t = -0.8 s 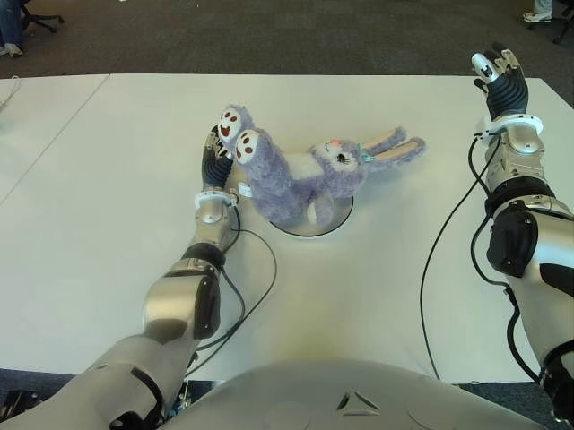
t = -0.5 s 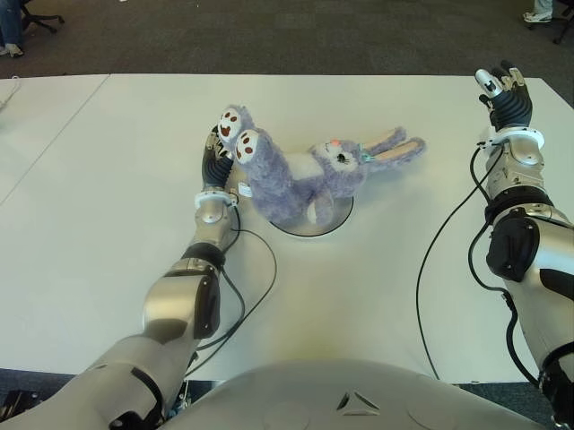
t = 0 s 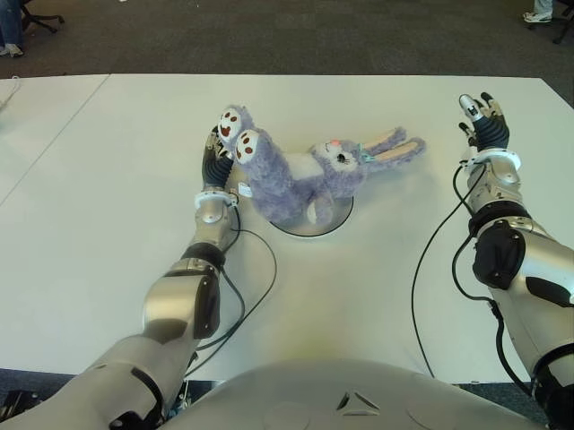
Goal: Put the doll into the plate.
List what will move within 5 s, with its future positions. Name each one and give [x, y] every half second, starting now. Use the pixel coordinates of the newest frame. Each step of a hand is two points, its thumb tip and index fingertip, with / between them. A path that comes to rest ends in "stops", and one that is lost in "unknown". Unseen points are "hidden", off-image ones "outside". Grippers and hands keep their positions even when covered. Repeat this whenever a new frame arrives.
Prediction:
purple plush rabbit: [305, 170] [305, 170] [305, 170] [303, 170] [303, 170] [302, 171] [299, 172] [293, 174] [287, 175] [287, 178] [289, 180]
white plate with dark rim: [309, 200] [309, 200] [309, 200] [308, 201] [307, 201] [307, 201] [306, 201] [304, 202] [303, 203] [301, 205] [299, 207]
right robot hand: [464, 98]/[484, 94] [440, 119]/[453, 122] [422, 125]/[437, 127] [415, 126]/[430, 127] [407, 127]/[422, 127] [400, 128]/[415, 127] [389, 133]/[406, 128] [370, 141]/[393, 129] [351, 148]/[381, 130] [346, 154]/[377, 130] [345, 160]/[376, 129]

